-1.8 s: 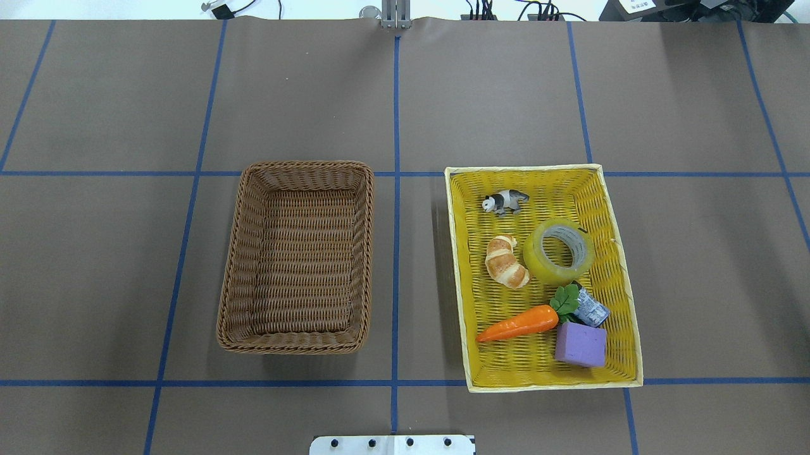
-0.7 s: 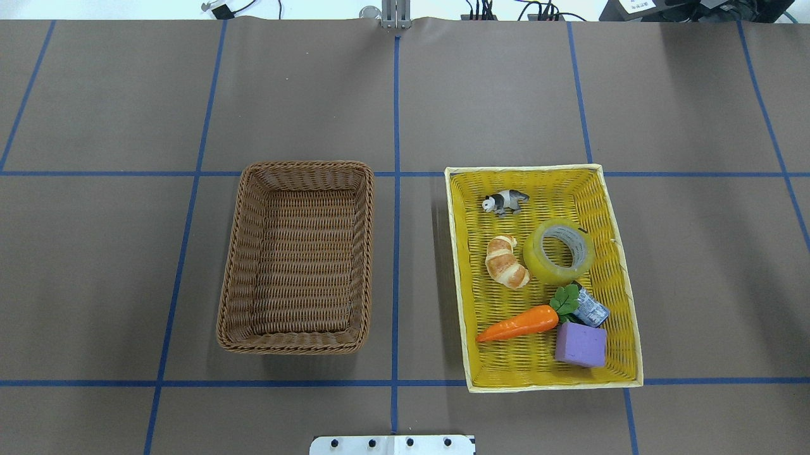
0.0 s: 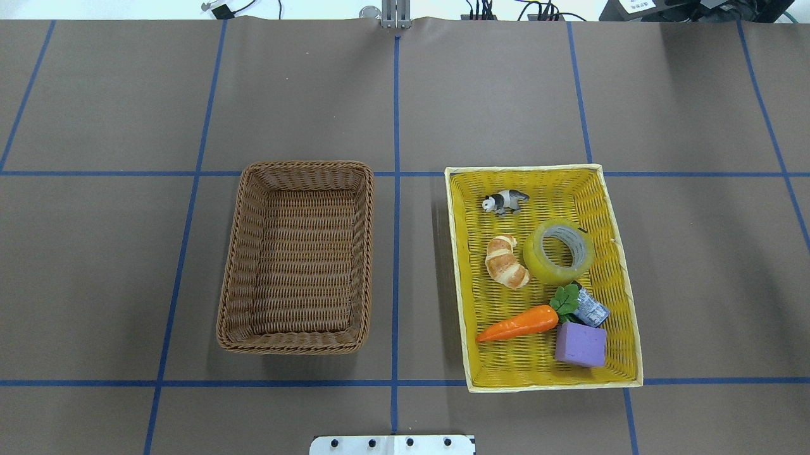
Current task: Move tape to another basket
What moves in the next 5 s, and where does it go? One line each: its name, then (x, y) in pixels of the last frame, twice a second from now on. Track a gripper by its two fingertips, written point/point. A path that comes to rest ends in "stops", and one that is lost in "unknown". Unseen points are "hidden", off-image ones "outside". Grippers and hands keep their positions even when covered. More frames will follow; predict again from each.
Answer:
yellow tape roll: (558, 252) (558, 252) (558, 252) (558, 252) (558, 252) (558, 252) (559, 249) (568, 212) (585, 147) (557, 108) (475, 113)
robot's left gripper: outside outside outside outside outside outside outside outside outside (50, 44)/(83, 54) (207, 75)/(238, 80)
robot's right gripper: outside (809, 103)/outside (681, 110)/(720, 93) (584, 163)/(622, 143) (554, 219)/(584, 199) (558, 243)/(584, 222) (563, 249)/(579, 235) (582, 208)/(589, 202) (618, 138)/(626, 134) (573, 102)/(583, 100) (497, 112)/(507, 111)

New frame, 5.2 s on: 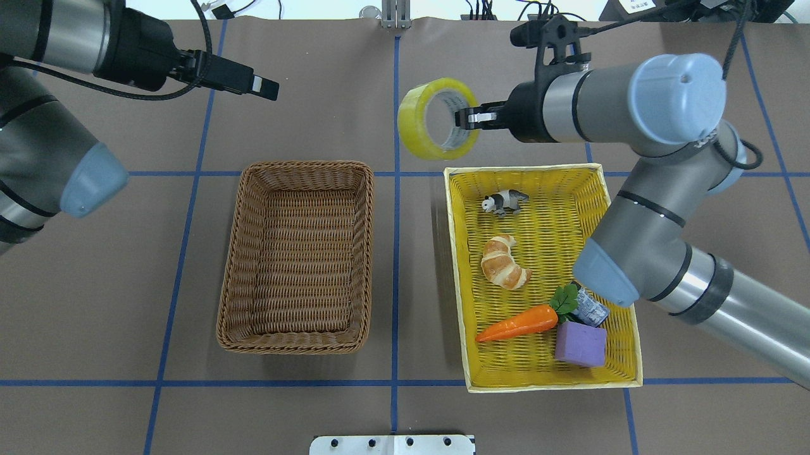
yellow tape roll: (438, 119) (398, 134) (359, 149) (352, 149) (343, 153) (331, 166) (320, 178) (317, 202) (317, 229) (315, 251) (308, 256)
robot's left gripper: (244, 87)/(275, 92) (295, 105)/(329, 104) (308, 116)/(343, 115) (319, 132)/(352, 131) (327, 129)/(347, 127) (312, 138)/(332, 133) (298, 164)/(315, 151) (300, 209)/(316, 200) (298, 231)/(315, 225) (302, 244)/(319, 239) (293, 240)/(318, 237)
robot's right gripper: (459, 120)/(469, 118) (400, 137)/(411, 136) (381, 147)/(393, 145) (371, 145)/(383, 144) (373, 152)/(414, 146) (485, 113)/(534, 113) (627, 83)/(676, 70) (788, 89)/outside outside outside outside

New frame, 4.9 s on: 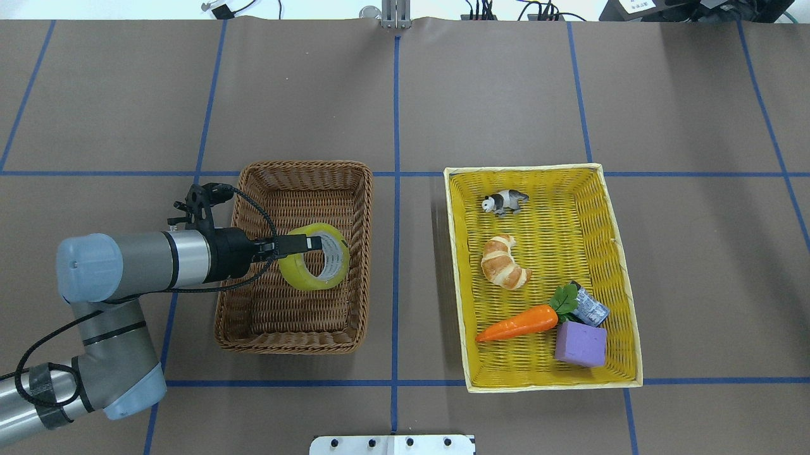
yellow tape roll: (313, 257) (286, 251) stops
robot's left gripper: (298, 244)/(319, 240) (257, 191)/(288, 190) (181, 121)/(215, 122) (4, 51)/(47, 64) outside outside outside outside outside stops

